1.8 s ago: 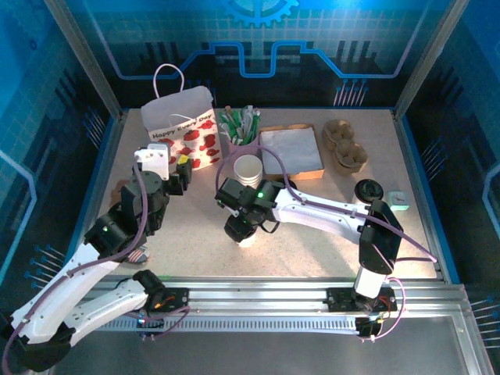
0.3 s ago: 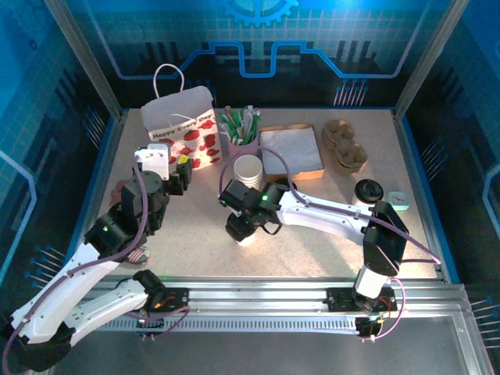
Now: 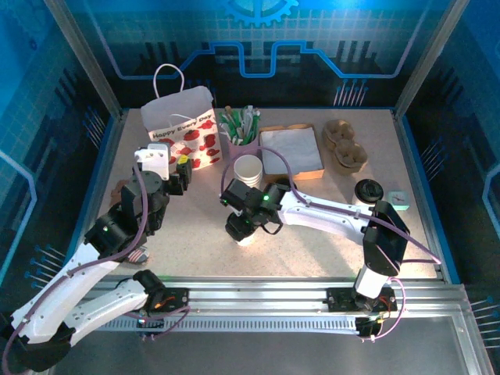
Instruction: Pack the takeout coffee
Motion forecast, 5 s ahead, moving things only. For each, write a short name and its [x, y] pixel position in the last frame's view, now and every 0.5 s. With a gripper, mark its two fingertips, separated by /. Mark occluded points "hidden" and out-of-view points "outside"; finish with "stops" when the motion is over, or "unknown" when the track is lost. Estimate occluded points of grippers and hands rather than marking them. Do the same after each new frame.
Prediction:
white coffee cup with black lid: [245, 232] [245, 231] [275, 212] [309, 203] [335, 196] stops
robot's right gripper: [236, 230]/[251, 217] [238, 229]/[252, 216] [269, 209]/[285, 198] [314, 197]/[333, 192] [329, 190]/[350, 190] [326, 191]/[348, 191] [325, 190]/[351, 191] [327, 171]/[355, 173] [332, 143]/[354, 145] [335, 146]/[355, 148] [335, 144]/[352, 145]

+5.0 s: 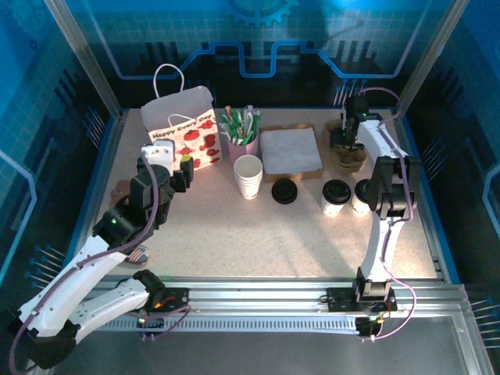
brown pulp cup carrier: [345, 145] [345, 144] [345, 144] [346, 143] [348, 137] [345, 120] [315, 118] [298, 134] [291, 147] [288, 151] [284, 153]
robot's left gripper: [157, 155]/[184, 156] [155, 154]/[182, 156] [155, 154]/[182, 156] [154, 154]/[182, 155] [155, 154]/[182, 155] [151, 153]/[178, 153] [120, 139]/[145, 126] [127, 139]/[142, 122] [132, 133]/[146, 120] [136, 121]/[146, 112] [142, 123]/[146, 119]
robot's right gripper: [335, 144]/[352, 145] [337, 141]/[351, 141] [338, 143]/[352, 143] [340, 142]/[349, 142] [343, 137]/[352, 137] [343, 119]/[352, 120] [309, 113]/[320, 111] [292, 141]/[302, 138] [289, 151]/[299, 147] [285, 154]/[294, 150] [282, 157]/[291, 151]

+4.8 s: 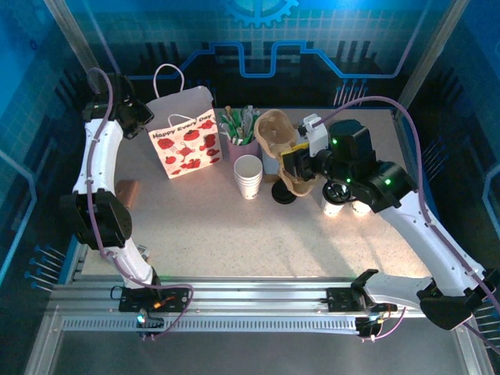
brown pulp cup carrier: [286, 152] [281, 153] [276, 154] [275, 154] [271, 158] [252, 180] [243, 188] [236, 194] [237, 197] [241, 198] [239, 201]
paper bag with red prints: [183, 132] [171, 137] [159, 141] [181, 146] [196, 166] [223, 196] [231, 209] [237, 220] stops
robot's left gripper: [140, 123]/[148, 117] [144, 122]/[144, 122] [133, 115]/[133, 115] [141, 122]/[141, 121] [159, 141]/[159, 141] [189, 170]/[189, 170] [201, 186]/[201, 186] [202, 190]/[202, 189] [199, 193]/[205, 192] [187, 189]/[203, 188] [162, 180]/[182, 175]
robot's right gripper: [284, 156]/[293, 151] [279, 160]/[287, 154] [275, 160]/[283, 153] [275, 160]/[282, 152] [278, 163]/[284, 153] [256, 192]/[260, 179] [245, 197]/[250, 186] [237, 202]/[241, 190] [237, 203]/[241, 193] stops

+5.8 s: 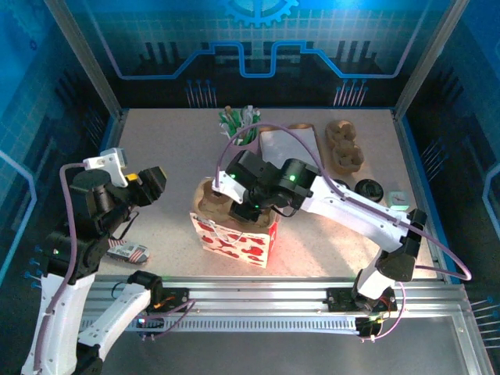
brown pulp cup carrier: [235, 205] [234, 208] [233, 212] [234, 216] [234, 218] [235, 220] [236, 223] [237, 225] [237, 226] hidden hidden
robot's left gripper: [137, 175]/[159, 169] [139, 178]/[162, 173] [139, 179]/[162, 174] [141, 179]/[163, 175] [142, 180]/[165, 175] [144, 181]/[166, 176] [145, 181]/[167, 177] [146, 182]/[168, 177] stops
robot's right gripper: [236, 212]/[239, 204] [235, 215]/[238, 207] [235, 214]/[239, 207] [238, 219]/[242, 211] [240, 224]/[244, 216] [241, 226]/[244, 219] [243, 229]/[245, 223] [246, 233]/[249, 227] [247, 236]/[249, 231] stops

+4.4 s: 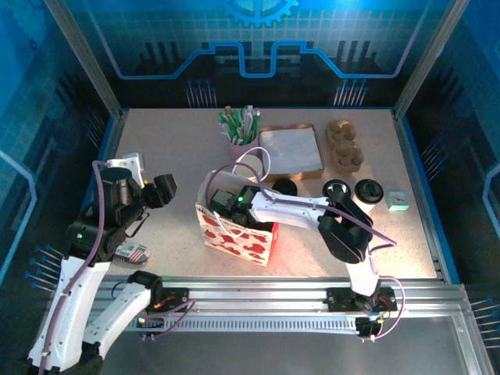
robot's left gripper: [148, 182]/[170, 178] [149, 183]/[171, 179] [150, 184]/[172, 180] [150, 184]/[172, 180] [152, 184]/[174, 180] [153, 184]/[174, 180] [152, 186]/[173, 183] [151, 187]/[173, 183] [151, 187]/[173, 183] [152, 187]/[174, 183] [158, 185]/[180, 182]
robot's right gripper: [248, 238]/[251, 232] [249, 237]/[251, 232] [250, 236]/[252, 231] [250, 235]/[253, 230] [248, 238]/[250, 233] [247, 242]/[250, 236] [248, 246]/[254, 235] [247, 248]/[257, 229] [243, 245]/[257, 220] [237, 238]/[252, 212] [229, 223]/[245, 196]

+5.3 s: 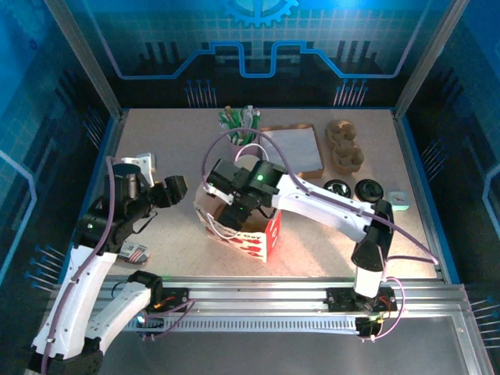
robot's left gripper: [160, 184]/[182, 181] [172, 181]/[193, 179] [188, 183]/[205, 182] [197, 183]/[208, 183] [200, 182]/[208, 182] [201, 183]/[201, 182] [196, 185]/[196, 185] stops
robot's right gripper: [231, 222]/[247, 194] [234, 203]/[253, 175] [275, 184]/[302, 163] [303, 177]/[335, 169] [312, 178]/[344, 174] [321, 186]/[352, 184] [322, 192]/[352, 195] [324, 192]/[354, 194] [323, 194]/[352, 194] stops

